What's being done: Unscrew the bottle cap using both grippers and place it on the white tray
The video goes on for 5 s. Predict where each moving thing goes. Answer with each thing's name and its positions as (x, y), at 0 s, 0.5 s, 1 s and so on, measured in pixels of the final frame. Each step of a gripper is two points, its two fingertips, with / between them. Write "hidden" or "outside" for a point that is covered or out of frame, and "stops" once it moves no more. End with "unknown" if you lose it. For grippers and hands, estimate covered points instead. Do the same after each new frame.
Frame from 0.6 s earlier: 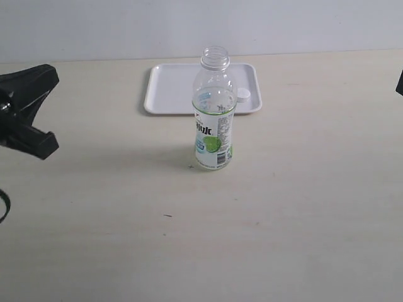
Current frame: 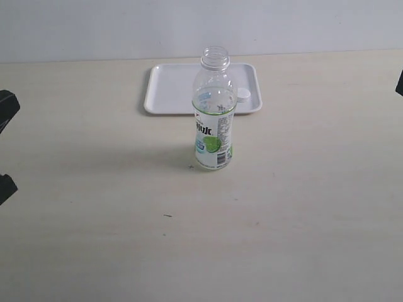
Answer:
robot's left gripper: (15, 97)/(16, 98) (7, 106)/(8, 106) outside outside outside outside stops

